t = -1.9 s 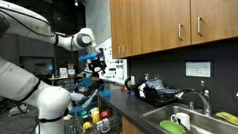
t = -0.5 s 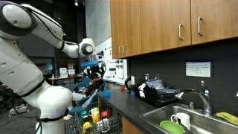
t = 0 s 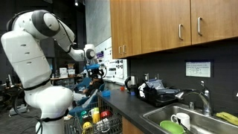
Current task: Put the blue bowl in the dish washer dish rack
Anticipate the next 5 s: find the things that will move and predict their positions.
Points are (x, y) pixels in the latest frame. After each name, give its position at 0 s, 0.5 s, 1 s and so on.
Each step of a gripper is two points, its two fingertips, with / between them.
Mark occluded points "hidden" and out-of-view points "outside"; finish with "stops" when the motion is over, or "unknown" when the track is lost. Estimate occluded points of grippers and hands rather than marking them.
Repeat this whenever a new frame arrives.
gripper: (102, 80)/(94, 81) (103, 81)/(95, 82) (107, 82)/(100, 83) (107, 85)/(101, 85) (110, 86)/(104, 87) (112, 89)/(106, 90) (111, 93)/(105, 93) (110, 94)/(105, 94) (108, 93)/(108, 93) stops

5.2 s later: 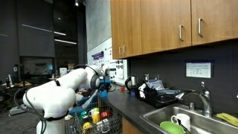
blue bowl: (103, 94) (103, 94) (103, 94) (101, 94) (99, 95) (95, 96) (92, 99) (89, 102) (86, 106) stops
gripper: (108, 93)/(108, 93) (108, 92)/(108, 92) (107, 92)/(107, 92) (105, 93)/(105, 93) (104, 92)/(103, 92) (100, 94)/(99, 94) (96, 97)/(96, 97) (95, 102)/(94, 102) (92, 104)/(92, 104) (90, 104)/(90, 104) (90, 104)/(89, 104)

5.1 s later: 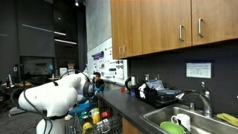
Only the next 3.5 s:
blue bowl: (84, 106) (84, 107) (83, 108) (82, 111) (81, 115) stops
gripper: (90, 103)/(89, 103) (90, 103)/(90, 103) (88, 105)/(88, 105) (88, 105)/(87, 105) (91, 103)/(86, 104) (94, 99)/(87, 100) (95, 97)/(88, 97) (94, 96)/(87, 96)

